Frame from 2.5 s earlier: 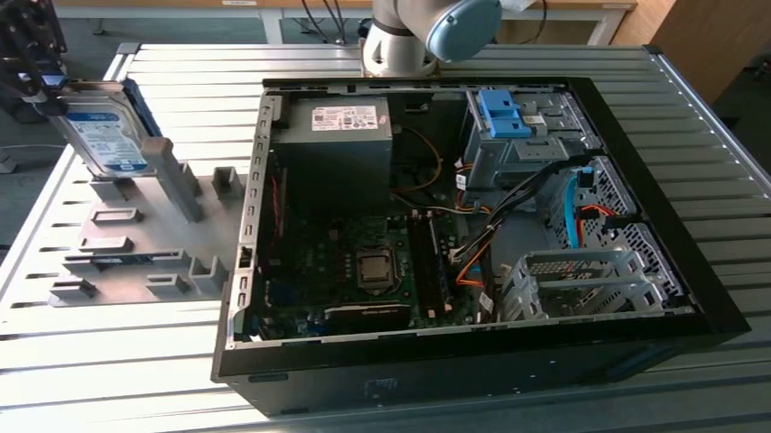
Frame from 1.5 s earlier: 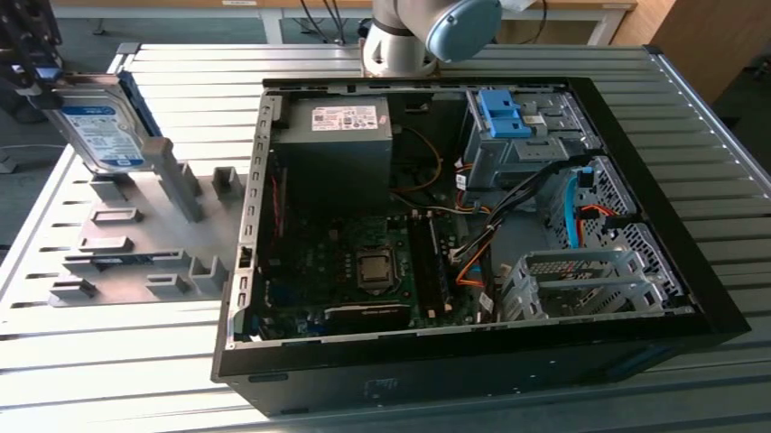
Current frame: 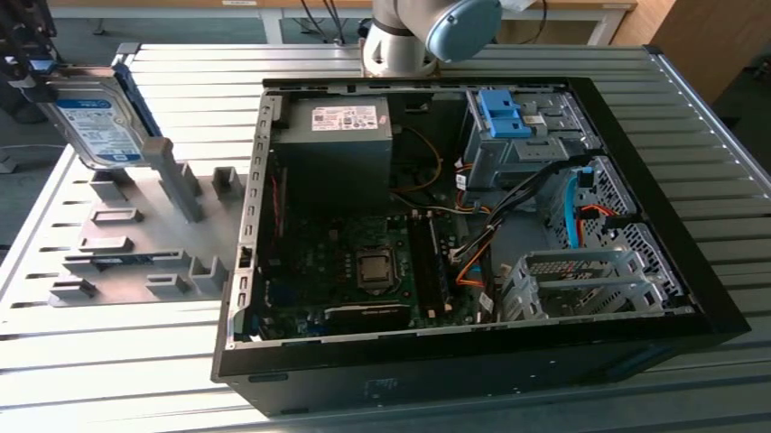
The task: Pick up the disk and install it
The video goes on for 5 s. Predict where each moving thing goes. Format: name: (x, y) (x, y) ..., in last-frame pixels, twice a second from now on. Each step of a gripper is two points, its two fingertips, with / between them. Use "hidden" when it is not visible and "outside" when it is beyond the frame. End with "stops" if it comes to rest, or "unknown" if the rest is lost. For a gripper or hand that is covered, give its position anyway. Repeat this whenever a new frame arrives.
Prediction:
hard disk in blue caddy: (100, 118) (99, 117) (97, 115) (97, 114) (95, 112) (94, 111) (93, 109) (91, 107) (90, 105) stops
gripper: (64, 87)/(54, 102) (63, 86)/(52, 100) (61, 84)/(51, 99) (60, 82)/(50, 97) (59, 80)/(49, 95) (57, 78)/(47, 93) (56, 76)/(45, 91) (54, 74)/(44, 89) (53, 72)/(42, 87) stops

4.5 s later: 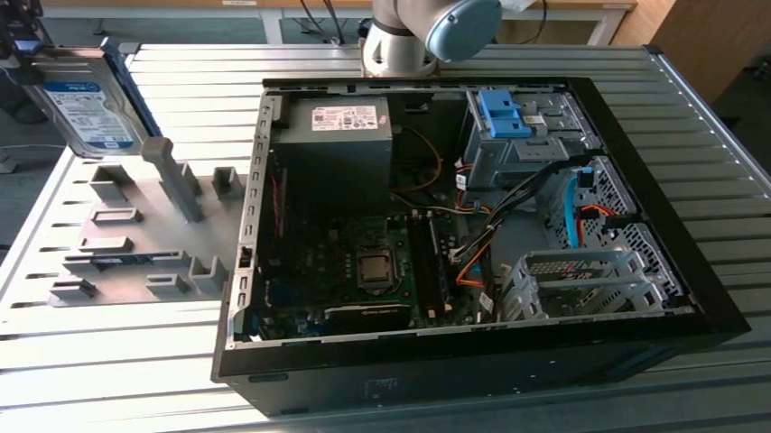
hard disk in blue caddy: (89, 103) (88, 101) (86, 99) (85, 96) (83, 94) (79, 89) (75, 84) (71, 79) (67, 73) (63, 67) (59, 61)
gripper: (51, 70)/(40, 85) (50, 68)/(39, 83) (49, 66)/(37, 80) (47, 64)/(36, 78) (44, 60)/(33, 75) (41, 54)/(29, 69) (36, 48)/(24, 63) (32, 42)/(19, 57) (28, 36)/(15, 50) (23, 29)/(10, 44) (18, 23)/(5, 37)

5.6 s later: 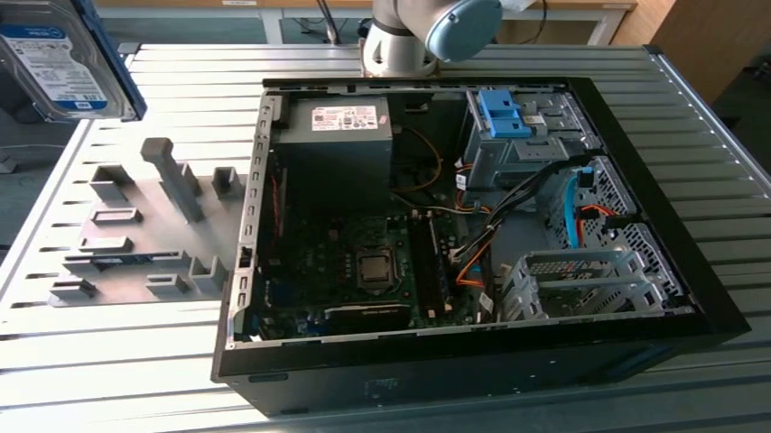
hard disk in blue caddy: (54, 54) (51, 49) (47, 43) (43, 37) (40, 31) (34, 23) (28, 14) (24, 8) stops
gripper: (12, 14)/outside (8, 8)/outside (3, 1)/outside outside outside outside outside outside stops

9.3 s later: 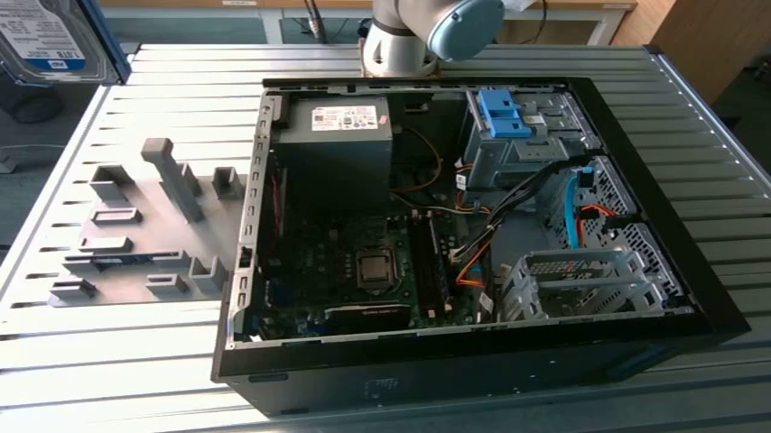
hard disk in blue caddy: (28, 7) (21, 3) (16, 0) (12, 0) (8, 0) (7, 1) (7, 1) (10, 1) (14, 1) (23, 1) (35, 1)

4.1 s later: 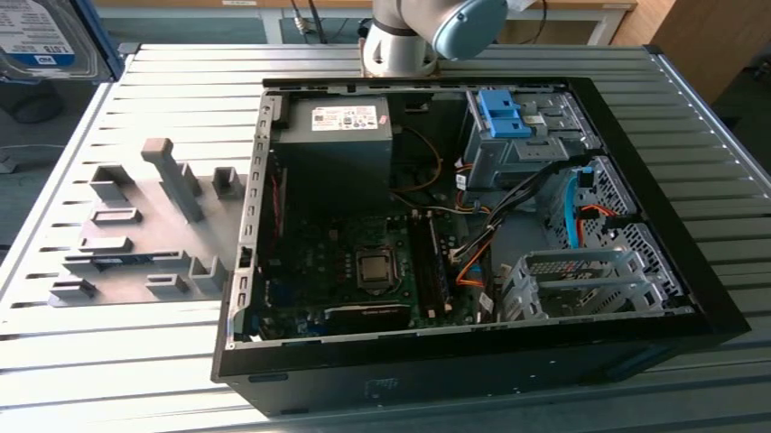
hard disk in blue caddy: (14, 1) (26, 1) (37, 1) (48, 1) (59, 1) (67, 1) (75, 1) (82, 1) (88, 1) (92, 1) (98, 1)

